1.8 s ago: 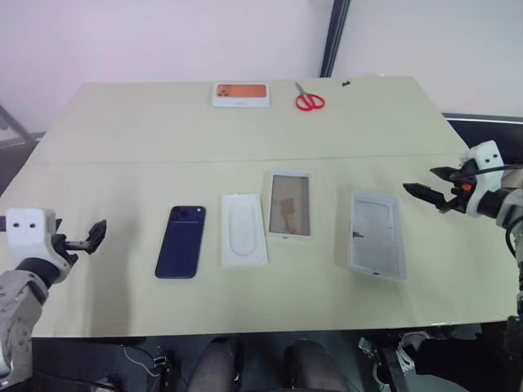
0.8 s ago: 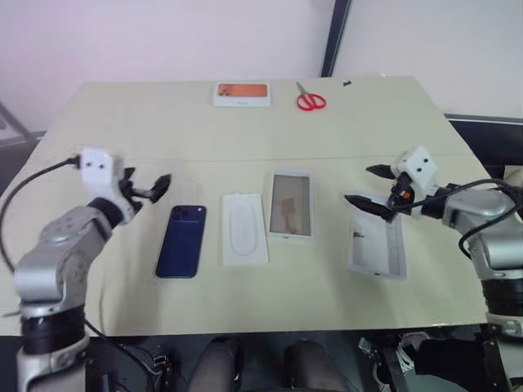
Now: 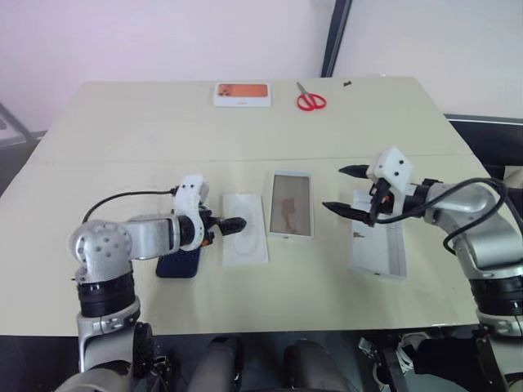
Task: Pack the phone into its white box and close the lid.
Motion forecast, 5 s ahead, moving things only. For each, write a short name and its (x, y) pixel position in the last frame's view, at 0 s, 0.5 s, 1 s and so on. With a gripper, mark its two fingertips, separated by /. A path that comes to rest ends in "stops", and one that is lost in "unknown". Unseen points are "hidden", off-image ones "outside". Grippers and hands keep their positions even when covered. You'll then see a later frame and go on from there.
white moulded insert tray: (244, 229) (248, 230) (217, 204) (267, 198) (289, 199) stops
left gripper: (246, 222)/(232, 224) (234, 229)/(232, 238) (202, 202)/(202, 208) (253, 192)/(253, 197) (283, 189)/(281, 192) (258, 164)/(242, 163) (227, 172)/(202, 159) (221, 198)/(196, 182) (215, 225)/(190, 205) (214, 237)/(190, 214) (217, 243)/(192, 219)
right gripper: (322, 203)/(338, 170) (317, 209)/(331, 175) (314, 208)/(328, 173) (307, 206)/(322, 171) (304, 205)/(319, 170) (307, 191)/(316, 173) (303, 182)/(304, 179) (295, 187)/(297, 184) (288, 192)/(289, 188) (282, 196)/(283, 193) (284, 231)/(285, 212)

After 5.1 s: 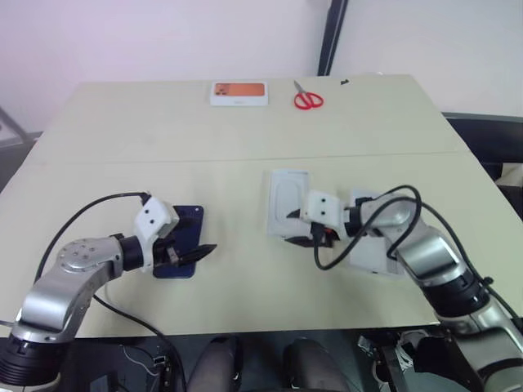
white moulded insert tray: (289, 203) (289, 203) (288, 216) (287, 226) (288, 227) (288, 227) (288, 227) (284, 229) (284, 229) (284, 229) (289, 228)
white box base: (290, 205) (290, 205) (288, 218) (287, 228) (288, 229) (288, 229) (288, 229) (284, 230) (284, 230) (284, 230) (289, 230)
dark blue phone: (181, 242) (181, 242) (181, 242) (181, 242) (181, 242) (185, 242) (194, 238) (192, 234) (193, 231) (195, 228) (228, 196)
left gripper: (217, 245)/(193, 220) (227, 259)/(216, 229) (214, 253)/(196, 226) (181, 229)/(155, 216) (170, 228)/(150, 229) (193, 239)/(182, 245) (200, 238)/(191, 244) (212, 234)/(204, 240) (201, 228)/(196, 234) (189, 223)/(187, 228) (220, 190)/(218, 196)
right gripper: (284, 239)/(286, 216) (286, 238)/(287, 233) (282, 250)/(284, 230) (263, 230)/(265, 215) (238, 229)/(238, 225) (217, 249)/(217, 245) (214, 244)/(214, 240) (213, 244)/(213, 240) (215, 245)/(215, 241) (217, 246)/(217, 242) (267, 214)/(268, 212)

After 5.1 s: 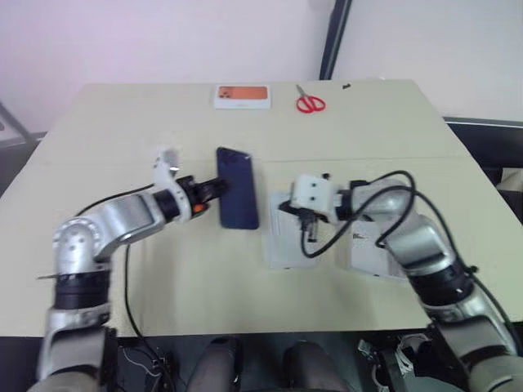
white moulded insert tray: (290, 228) (291, 228) (293, 228) (293, 228) (293, 228) (287, 227) (287, 227) (288, 227) (288, 227) (290, 227) (301, 230)
white box base: (290, 229) (291, 229) (293, 229) (293, 229) (293, 229) (288, 229) (288, 229) (288, 229) (288, 229) (290, 229) (301, 232)
dark blue phone: (237, 189) (279, 216) (283, 224) (285, 227) (286, 227) (279, 227) (283, 227) (286, 227) (287, 227) (288, 227) (301, 230)
left gripper: (228, 183)/(226, 189) (273, 207)/(271, 212) (279, 213)/(275, 217) (289, 210)/(272, 211) (244, 207)/(218, 203) (215, 241)/(202, 209) (214, 246)/(203, 212) (213, 252)/(203, 216) (237, 221)/(236, 212) (255, 231)/(255, 228) (275, 237)/(274, 234)
right gripper: (278, 207)/(279, 205) (311, 206)/(311, 203) (314, 206)/(315, 203) (315, 206)/(315, 203) (316, 202)/(317, 199) (273, 222)/(274, 219) (277, 225)/(277, 222) (281, 228)/(281, 225) (307, 210)/(308, 208) (315, 229)/(315, 226) (329, 244)/(329, 241)

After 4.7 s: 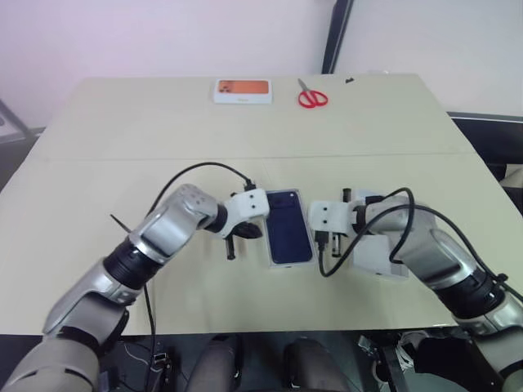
white moulded insert tray: (290, 227) (309, 232) (321, 235) (324, 235) (325, 235) (325, 235) (323, 235) (320, 234) (317, 234) hidden hidden
white box base: (290, 229) (309, 234) (321, 237) (324, 237) (325, 237) (325, 237) (323, 237) (320, 236) (317, 235) hidden hidden
dark blue phone: (289, 227) (308, 233) (321, 236) (324, 235) (325, 235) (325, 235) (322, 235) (319, 234) (316, 234) hidden hidden
white box lid with blue phone picture: (377, 234) (383, 235) (388, 236) (389, 236) (389, 236) (389, 235) (376, 231) (317, 220) (259, 208) (267, 221) (290, 227)
left gripper: (262, 235)/(261, 233) (283, 238)/(282, 235) (297, 241)/(296, 238) (300, 243)/(299, 240) (296, 244)/(295, 241) (285, 243)/(284, 239) (277, 236)/(276, 233) (250, 218)/(249, 215) (224, 199)/(223, 196) (237, 198)/(235, 195) (263, 201)/(262, 199)
right gripper: (315, 238)/(315, 234) (337, 248)/(337, 245) (351, 254)/(351, 251) (353, 254)/(353, 250) (354, 247)/(358, 242) (351, 239)/(366, 230) (342, 234)/(361, 223) (296, 221)/(311, 216) (250, 208)/(261, 210) (268, 207)/(278, 210) (307, 200)/(316, 204)

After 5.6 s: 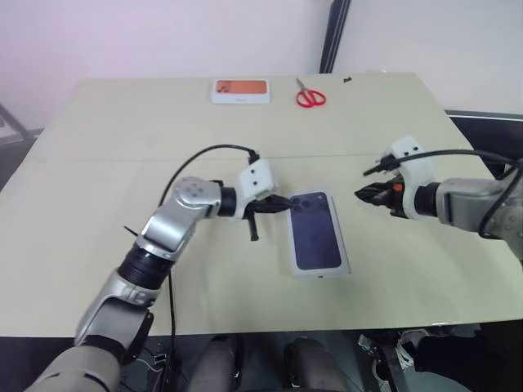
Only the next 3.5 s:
left gripper: (295, 205)/(294, 203) (286, 212)/(285, 210) (292, 225)/(291, 222) (298, 228)/(297, 225) (301, 223)/(301, 220) (304, 218)/(304, 215) (296, 195)/(294, 192) (238, 139)/(236, 136)
right gripper: (354, 193)/(360, 196) (356, 204)/(358, 201) (349, 217)/(350, 214) (346, 231)/(347, 227) (344, 244)/(345, 241) (343, 257)/(343, 254) (342, 243)/(342, 240) (351, 185)/(352, 183)

